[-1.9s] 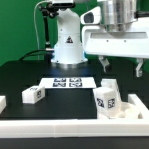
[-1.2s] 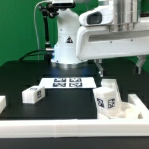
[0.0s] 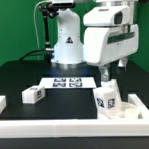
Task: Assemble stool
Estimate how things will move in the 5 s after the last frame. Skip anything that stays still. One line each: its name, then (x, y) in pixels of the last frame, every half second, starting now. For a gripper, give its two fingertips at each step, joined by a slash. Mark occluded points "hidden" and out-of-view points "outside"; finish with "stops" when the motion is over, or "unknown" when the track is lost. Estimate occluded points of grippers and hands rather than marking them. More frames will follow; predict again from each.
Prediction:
white stool leg: (107, 103) (107, 103) (106, 103) (105, 104) (104, 104) (104, 104) (103, 103) (100, 102) (96, 101) stops
round white stool seat: (119, 113) (119, 113) (118, 113) (117, 113) (116, 113) (115, 113) (115, 113) (114, 113) (112, 114) stops
robot gripper: (106, 82)/(121, 74) (110, 84)/(118, 75) (110, 85)/(116, 77) (109, 87)/(115, 78) (108, 88)/(114, 80) (106, 87)/(117, 81) (103, 87)/(120, 84) (102, 86)/(122, 85) (103, 86)/(122, 86) (95, 79)/(120, 80) (87, 72)/(117, 73)

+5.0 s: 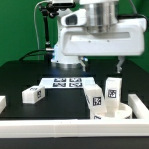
robot gripper: (87, 72)/(117, 73) (71, 71)/(101, 72) (49, 74)/(78, 75) (35, 77)/(62, 79) (21, 80)/(47, 83) (10, 83)/(34, 86) (11, 84)/(36, 86) (13, 85)/(38, 86) (14, 88)/(37, 89) (15, 91)/(38, 92) (19, 96)/(41, 97)

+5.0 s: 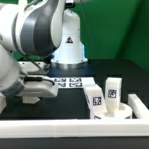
white stool leg: (34, 94) (33, 94) (38, 85) (47, 70) (49, 72) (60, 61) (69, 58) (92, 54) (105, 53) (122, 56) (124, 60)
robot gripper: (19, 96)/(41, 97) (22, 96)/(37, 97) (29, 87)/(42, 88) (38, 72)/(53, 73) (39, 75)/(55, 77) (48, 61)/(67, 62) (58, 56)/(77, 56) (81, 50)/(100, 48) (94, 48)/(113, 46) (110, 51)/(132, 47) (112, 54)/(134, 51)

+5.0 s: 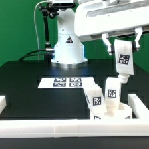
white stool leg: (124, 60) (124, 70) (123, 72) (122, 85) (124, 84) (133, 77) (129, 79) (123, 84) (118, 88) (120, 89) (125, 90)
robot gripper: (112, 54)/(134, 51) (112, 64)/(135, 62) (112, 66)/(134, 64) (111, 78)/(133, 77) (113, 78)/(134, 77) (121, 72)/(144, 69) (117, 73)/(140, 70) (112, 79)/(134, 76) (107, 82)/(129, 79) (109, 84)/(130, 80) (114, 85)/(135, 82)

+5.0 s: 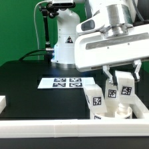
white stool leg: (95, 101) (96, 100) (95, 100) (94, 100) (92, 100) (91, 100) stops
white stool leg: (113, 94) (113, 94) (112, 93) (111, 93) (110, 94) stops
white stool leg: (125, 90) (125, 92) (123, 95) (122, 98) (118, 98) (116, 98) stops
round white stool seat: (111, 114) (111, 114) (110, 113) (109, 113) (108, 113) stops
robot gripper: (114, 85)/(135, 82) (113, 87)/(134, 83) (112, 90)/(133, 86) (111, 93)/(131, 90) (105, 94)/(135, 90) (103, 90)/(137, 85) (102, 83)/(138, 77) (100, 79)/(136, 73) (97, 81)/(131, 75) (99, 80)/(132, 73) (105, 80)/(128, 74)

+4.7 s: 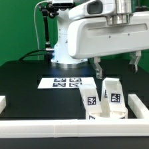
white stool leg: (91, 100) (91, 100) (91, 100) (91, 100) (91, 100) (91, 100) (90, 100) (89, 99) (94, 99) (99, 98) (102, 98)
white stool leg: (110, 94) (110, 94) (110, 94) (110, 94) (110, 94) (110, 94) (110, 94) (111, 94) (117, 94) (122, 94) (126, 94)
white stool leg: (115, 98) (115, 98) (115, 98) (115, 98) (115, 98) (115, 98) (114, 98) (113, 98) (118, 99) (123, 99) (126, 99)
round white stool seat: (107, 113) (107, 113) (107, 113) (107, 113) (107, 113) (107, 113) (106, 113) (105, 113) (110, 113) (116, 113) (119, 113)
robot gripper: (100, 79)/(132, 72) (107, 81)/(125, 75) (113, 84)/(120, 78) (116, 88)/(119, 81) (118, 92)/(118, 84) (117, 92)/(118, 85) (115, 92)/(119, 86) (111, 92)/(122, 86) (112, 92)/(128, 88) (113, 92)/(133, 89) (114, 91)/(136, 90)

